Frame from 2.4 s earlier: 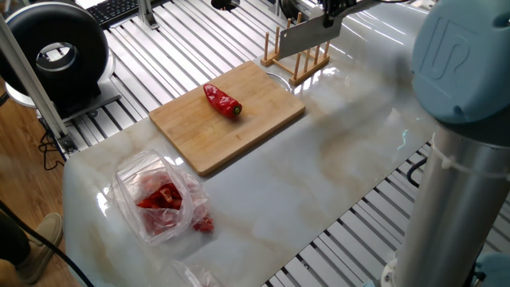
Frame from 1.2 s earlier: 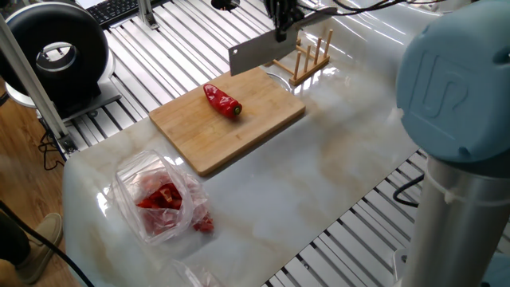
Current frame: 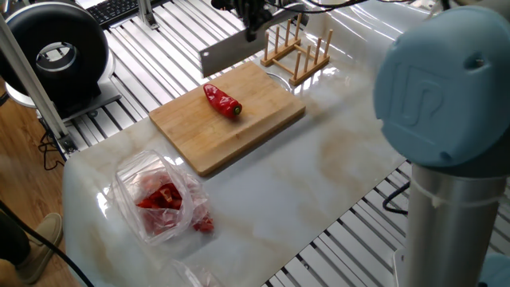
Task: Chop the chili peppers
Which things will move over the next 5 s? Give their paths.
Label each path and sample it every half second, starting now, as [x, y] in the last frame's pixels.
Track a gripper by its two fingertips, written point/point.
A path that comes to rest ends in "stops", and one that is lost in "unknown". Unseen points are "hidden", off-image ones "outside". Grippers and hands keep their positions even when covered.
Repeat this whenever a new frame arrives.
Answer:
steel cleaver: [241, 46] [226, 59] [214, 71] [212, 75] [207, 72] [206, 62] [210, 61] [214, 70] [213, 73] [210, 71] [203, 74]
gripper: [249, 40]/[249, 40] [232, 52]/[232, 51] [224, 61]/[224, 61] [223, 67]/[223, 67] [216, 65]/[216, 64] [212, 52]/[212, 52] [222, 53]/[221, 53] [223, 63]/[223, 63] [223, 64]/[222, 63] [220, 63]/[220, 63] [212, 65]/[211, 65]

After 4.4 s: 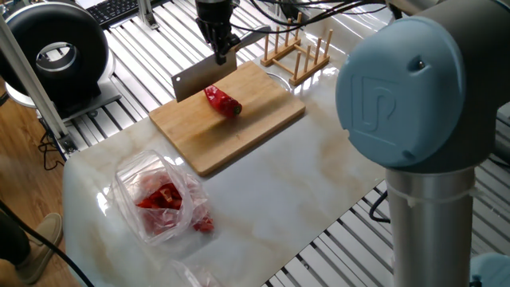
steel cleaver: [212, 71] [204, 73] [201, 75] [198, 77] [199, 80] [200, 83] [202, 84] stops
gripper: [221, 63]/[221, 62] [213, 64]/[213, 64] [208, 67]/[208, 67] [207, 69]/[207, 69] [207, 72]/[207, 72] [209, 75]/[209, 75] stops

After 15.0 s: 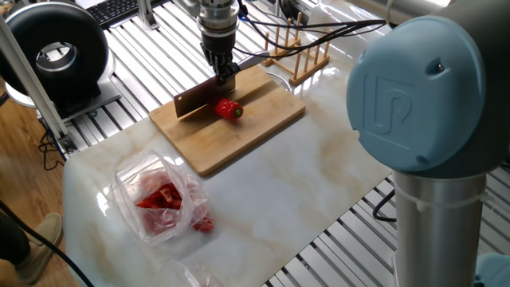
steel cleaver: [213, 90] [217, 87] [219, 87] [217, 89] [215, 87] [214, 84] [216, 78] [219, 76] [219, 77] [217, 82] [216, 84]
gripper: [225, 81]/[225, 81] [228, 79]/[228, 79] [229, 79]/[228, 78] [225, 81]/[225, 80] [223, 83]/[222, 82] [222, 78]/[222, 78] [225, 70]/[225, 70] [229, 67]/[229, 67] [229, 70]/[229, 70] [226, 75]/[226, 75] [225, 79]/[224, 78]

